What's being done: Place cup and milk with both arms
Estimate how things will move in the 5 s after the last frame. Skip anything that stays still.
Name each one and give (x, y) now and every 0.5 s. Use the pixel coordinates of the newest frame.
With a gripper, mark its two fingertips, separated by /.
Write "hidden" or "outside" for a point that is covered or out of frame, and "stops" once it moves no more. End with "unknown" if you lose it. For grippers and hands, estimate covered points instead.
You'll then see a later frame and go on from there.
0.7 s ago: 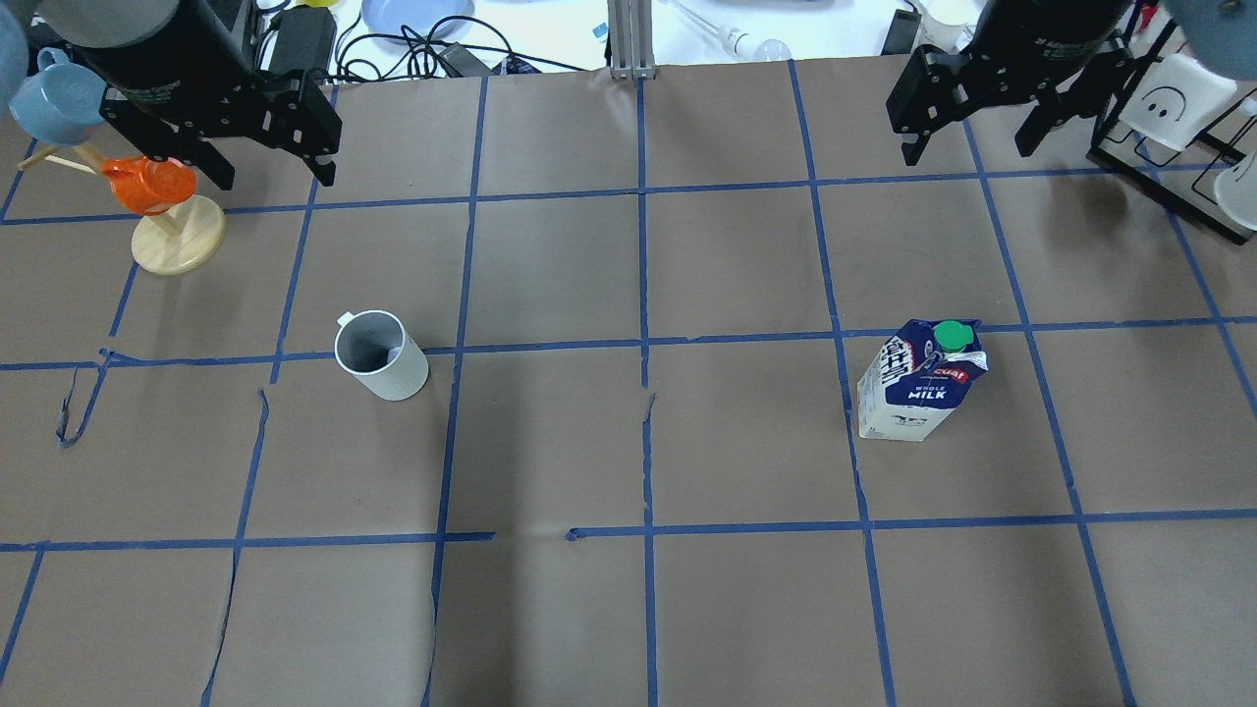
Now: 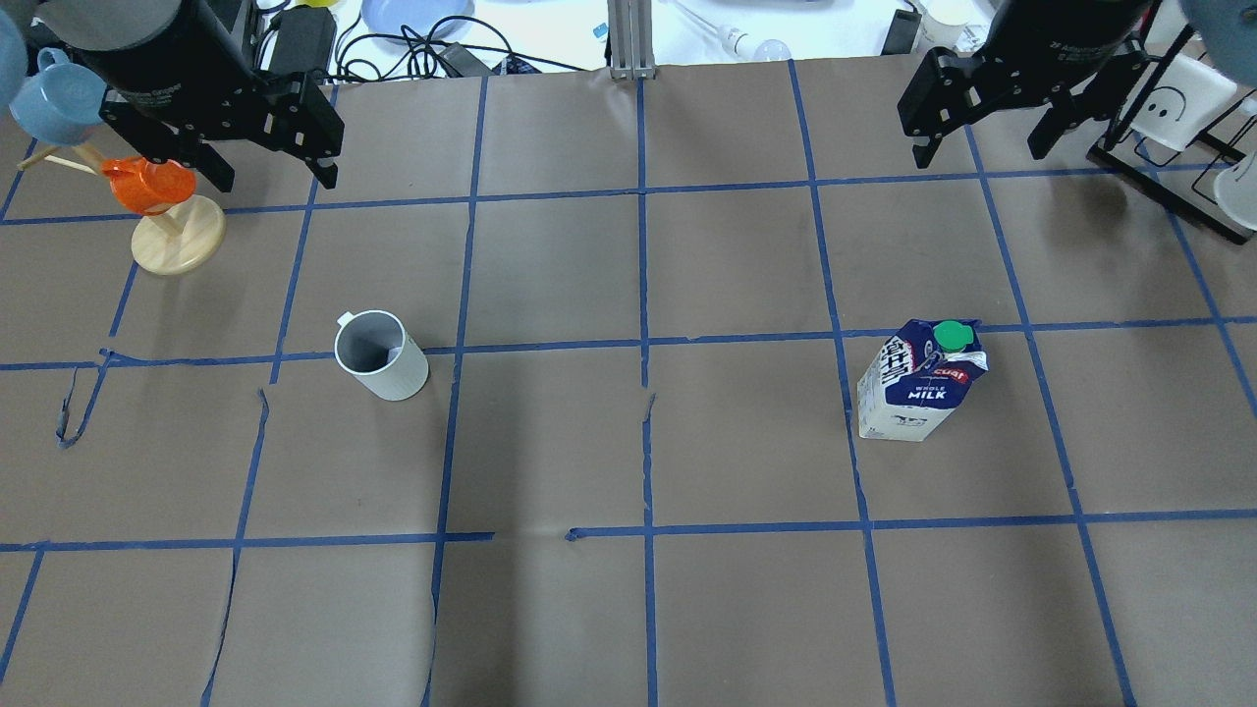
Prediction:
white mug: (381, 355) (381, 355) (381, 355) (381, 355) (381, 355) (381, 355) (381, 355) (383, 356) (396, 353) (461, 306) (561, 280)
robot's left gripper: (234, 184)/(329, 179) (235, 190)/(332, 186) (237, 192)/(333, 186) (237, 191)/(333, 186) (243, 197)/(341, 191) (309, 251)/(392, 245) (368, 338)/(439, 332) (385, 359)/(447, 351) (421, 352)/(428, 351) (490, 292)/(493, 292) (591, 268)/(595, 267)

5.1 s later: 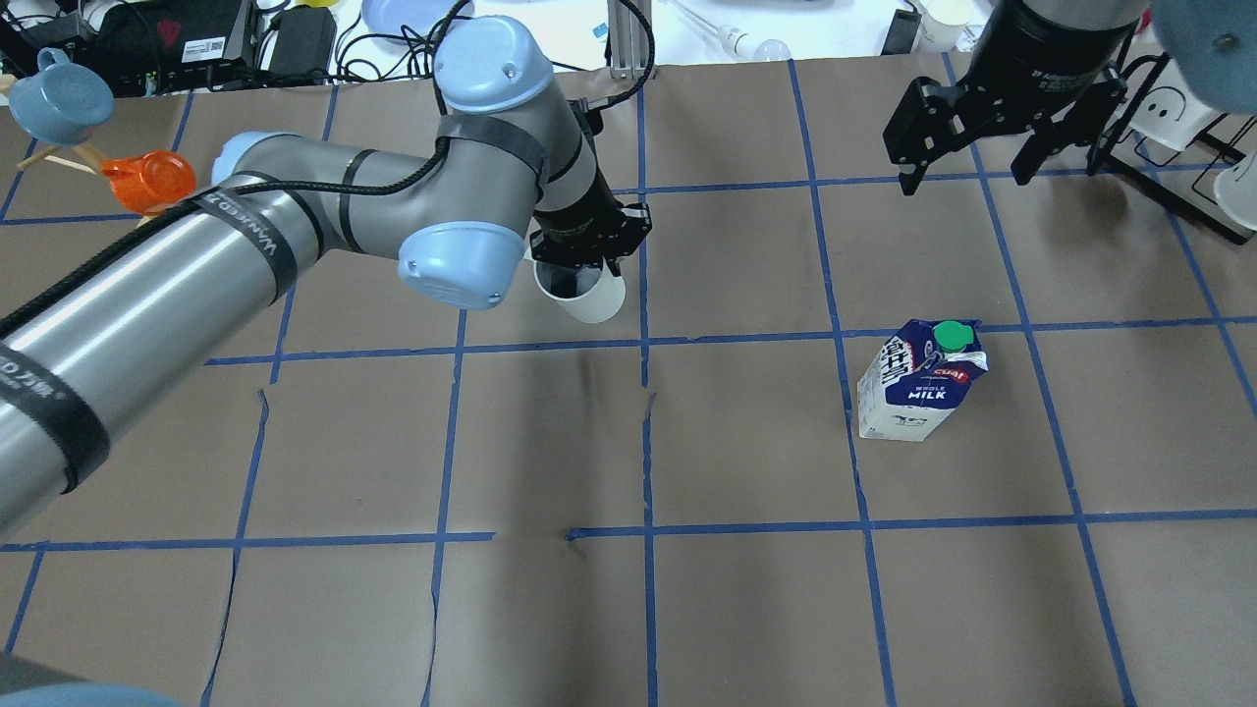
white mug: (579, 279) (617, 286) (634, 289) stops
blue and white milk carton: (919, 381) (919, 381) (919, 381) (919, 380) (917, 362) (915, 345) (901, 320) (811, 271) (719, 269) stops
robot's left gripper: (610, 268)/(614, 267) (659, 277)/(662, 276) (653, 278)/(660, 276) (574, 229)/(626, 216) (384, 177)/(467, 166) (247, 182)/(355, 178) (261, 173)/(366, 171) stops
robot's right gripper: (908, 188)/(1013, 178) (904, 271)/(1001, 259) (904, 335)/(993, 328) (895, 368)/(978, 364) (909, 368)/(959, 367) (919, 349)/(955, 348) (907, 299)/(942, 299) (796, 242)/(829, 245) (708, 249)/(740, 253) (704, 255)/(736, 257) (700, 248)/(756, 251)

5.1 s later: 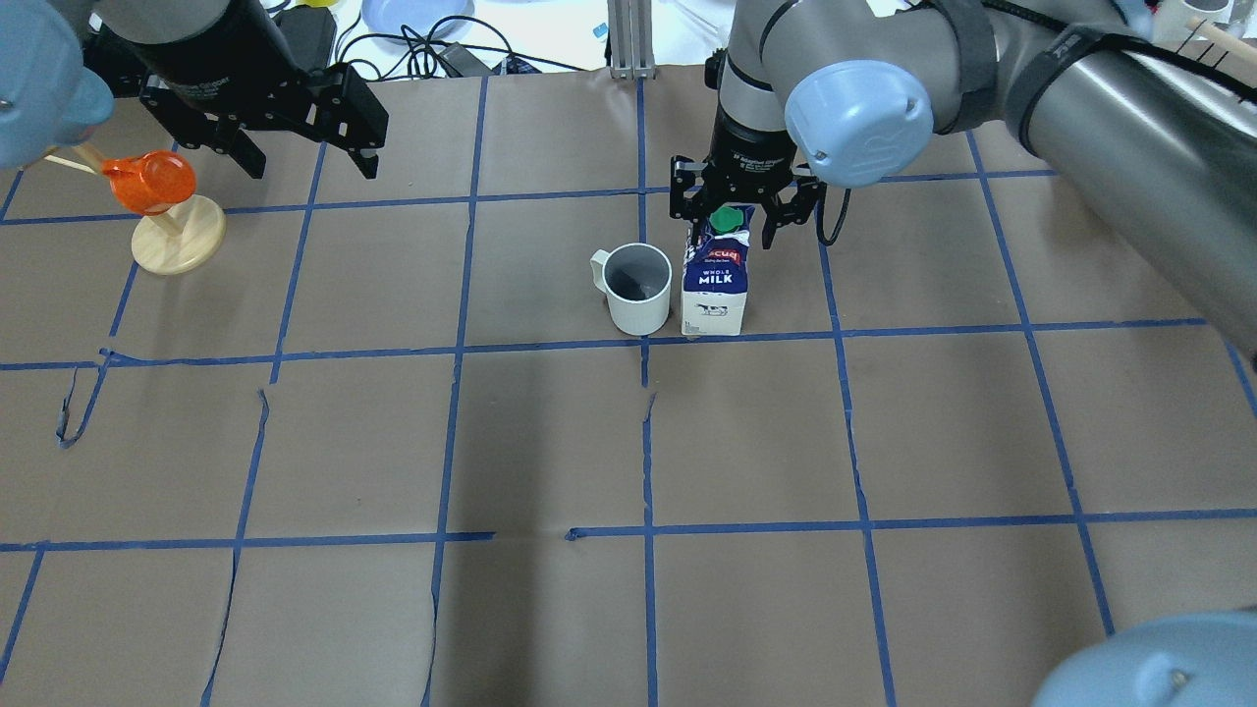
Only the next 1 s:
robot's right gripper: (701, 239)/(763, 243) (735, 182)/(833, 190) (792, 200)/(905, 204)

